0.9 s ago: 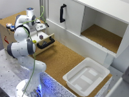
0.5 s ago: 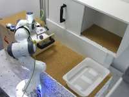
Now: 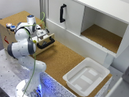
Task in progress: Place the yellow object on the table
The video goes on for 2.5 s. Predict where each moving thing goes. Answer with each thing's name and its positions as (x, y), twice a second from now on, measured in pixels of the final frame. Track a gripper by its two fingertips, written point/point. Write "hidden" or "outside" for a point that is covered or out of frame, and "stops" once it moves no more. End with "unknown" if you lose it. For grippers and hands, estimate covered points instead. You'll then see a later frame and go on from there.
yellow cube: (34, 42) (35, 41) (38, 37) (46, 35) (53, 42) (56, 48)
gripper: (38, 38)/(32, 41) (37, 39)/(33, 41) (39, 35)/(36, 36) (48, 33)/(45, 33) (56, 39)/(53, 39) (59, 46)/(57, 45)

